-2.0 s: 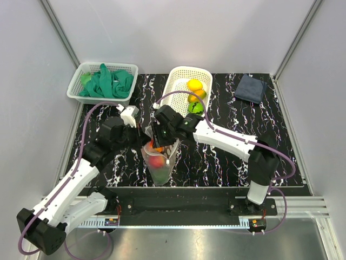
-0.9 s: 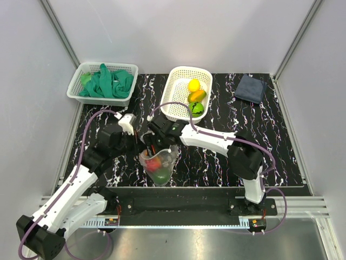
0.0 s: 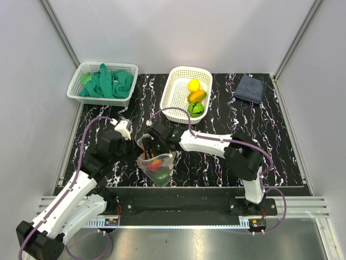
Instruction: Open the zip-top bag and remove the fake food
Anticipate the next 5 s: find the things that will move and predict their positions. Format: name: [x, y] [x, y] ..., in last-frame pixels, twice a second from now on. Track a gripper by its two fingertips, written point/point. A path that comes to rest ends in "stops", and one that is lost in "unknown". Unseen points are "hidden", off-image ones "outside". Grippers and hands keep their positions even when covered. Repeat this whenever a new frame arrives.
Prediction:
clear polka-dot zip-top bag: [156, 161] [158, 160] [158, 158] [158, 157] [158, 156] [158, 155] [159, 155] [160, 155] [159, 152] [156, 156] [155, 161]
red fake apple: [155, 164] [153, 152] [164, 121] [175, 106] [180, 106] [177, 111] hidden [177, 110] stops
red-orange fake tomato: [147, 159] hidden [152, 151] [152, 151] [153, 150] [153, 148] [153, 148] [151, 147] [149, 145] [146, 148] [144, 155]
dark green fake avocado: [161, 177] [160, 177] [160, 177] [160, 177] [160, 177] [159, 176] [159, 176] [158, 175] [155, 172] [153, 172] [153, 176]
robot's left gripper: [143, 150]/[143, 150] [143, 147]/[143, 147] [143, 148]/[143, 148] [144, 146]/[144, 146] [145, 144]/[145, 144] [147, 139]/[147, 139] [149, 137]/[149, 137] [149, 135]/[149, 135] [154, 128]/[154, 128] [151, 136]/[151, 136] [149, 143]/[149, 143]
robot's right gripper: [148, 162]/[159, 158] [147, 151]/[159, 147] [147, 131]/[159, 127] [176, 92]/[188, 91] [175, 105]/[188, 105] [177, 109]/[192, 107] [155, 127]/[168, 120] [157, 147]/[163, 145] [156, 153]/[162, 151] [151, 161]/[160, 160] [148, 170]/[160, 168]

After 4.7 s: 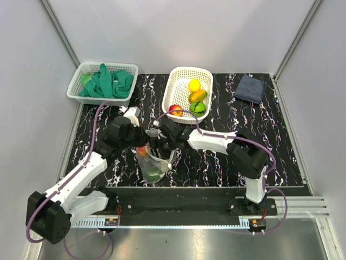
clear polka-dot zip-top bag: [155, 158] [155, 162] [156, 162] [156, 160] [155, 159] [155, 158] [151, 155] [153, 157] [167, 152] [174, 150] [171, 155]
red-orange fake tomato: [144, 150] [143, 157] [146, 158] [145, 157] [143, 155] [142, 153] [140, 150] [142, 153] [157, 148] [170, 148] [165, 151]
dark green fake avocado: [153, 173] [152, 178] [154, 179] [154, 178] [153, 175] [152, 173] [145, 168] [145, 170] [159, 163] [173, 164] [174, 164]
robot's left gripper: [151, 138]/[151, 138] [147, 145]/[147, 145] [150, 142]/[150, 142] [153, 139]/[153, 139] [148, 139]/[148, 139] [151, 137]/[151, 137] [152, 132]/[152, 132] [157, 137]/[157, 137] [169, 134]/[169, 134] [165, 134]/[165, 134] [160, 143]/[160, 143]
robot's right gripper: [150, 164]/[160, 162] [147, 172]/[159, 170] [155, 169]/[156, 169] [151, 154]/[157, 153] [145, 156]/[158, 155] [145, 153]/[158, 156] [143, 149]/[155, 153] [149, 154]/[158, 154] [165, 149]/[176, 148] [164, 143]/[175, 142] [161, 148]/[173, 147]

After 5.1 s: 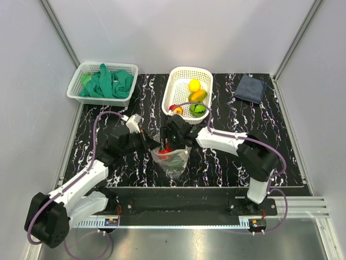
clear polka-dot zip-top bag: [170, 156] [168, 156] [167, 151] [165, 151] [163, 157] [163, 161] [164, 160] [167, 159] [168, 158] stops
red-orange fake tomato: [164, 152] [162, 153] [163, 144] [163, 148] [165, 155] [167, 158] [166, 158] [164, 152] [162, 147] [160, 141] [160, 131]
dark green fake avocado: [175, 164] [174, 164] [171, 161] [168, 163] [161, 171] [159, 174] [160, 175] [165, 174] [167, 174] [169, 174] [174, 174]
robot's left gripper: [160, 144]/[160, 144] [156, 147]/[156, 147] [151, 144]/[151, 144] [151, 141]/[151, 141] [152, 146]/[152, 146] [152, 145]/[152, 145] [152, 145]/[152, 145] [152, 143]/[152, 143] [150, 137]/[150, 137] [150, 135]/[150, 135] [151, 140]/[151, 140]
robot's right gripper: [160, 148]/[172, 148] [157, 151]/[169, 151] [158, 142]/[171, 142] [158, 144]/[170, 142] [161, 157]/[173, 154] [160, 160]/[174, 156] [164, 160]/[173, 157] [160, 153]/[170, 151] [164, 146]/[173, 143] [160, 150]/[168, 147] [157, 136]/[164, 132]

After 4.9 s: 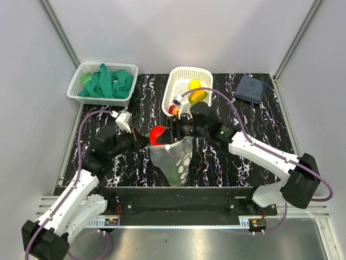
clear polka-dot zip-top bag: [171, 159] [167, 156] [161, 151] [162, 150] [162, 149] [162, 148] [164, 148] [165, 151] [165, 153] [165, 156] [166, 156]
red-orange fake tomato: [158, 135] [167, 105] [180, 100] [184, 99] [178, 85] [183, 81] stops
dark green fake avocado: [174, 174] [174, 169] [167, 160] [168, 160] [168, 160] [168, 159] [169, 159] [170, 161] stops
robot's left gripper: [151, 139]/[151, 139] [150, 142]/[150, 142] [143, 136]/[143, 136] [145, 134]/[145, 134] [146, 134]/[146, 134] [147, 130]/[147, 130] [148, 131]/[148, 131] [150, 132]/[150, 132] [150, 137]/[150, 137] [151, 138]/[151, 138] [151, 141]/[151, 141]
robot's right gripper: [158, 139]/[165, 135] [152, 112]/[162, 109] [178, 102]/[187, 103] [176, 104]/[191, 103] [179, 104]/[194, 103] [158, 133]/[165, 130] [158, 145]/[162, 144] [161, 153]/[167, 151] [161, 160]/[171, 157] [161, 163]/[173, 159] [162, 164]/[173, 160]

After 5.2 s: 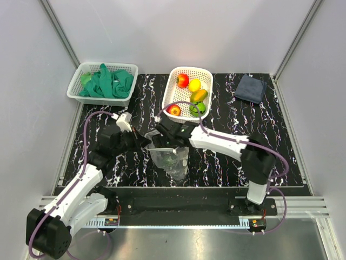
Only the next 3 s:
clear polka-dot zip-top bag: [168, 155] [172, 152] [173, 149] [149, 137] [138, 125] [150, 131] [160, 142]
dark green fake avocado: [170, 160] [159, 136] [151, 113] [178, 92] [182, 94] [177, 97] [175, 97]
robot's left gripper: [150, 141]/[150, 141] [152, 140]/[152, 140] [152, 141]/[152, 141] [127, 123]/[127, 123] [126, 112]/[126, 112] [152, 119]/[152, 119] [162, 127]/[174, 128]
robot's right gripper: [160, 158]/[172, 153] [157, 144]/[169, 139] [146, 115]/[158, 111] [176, 89]/[188, 88] [179, 91]/[191, 90] [179, 93]/[192, 92] [196, 99]/[212, 101]

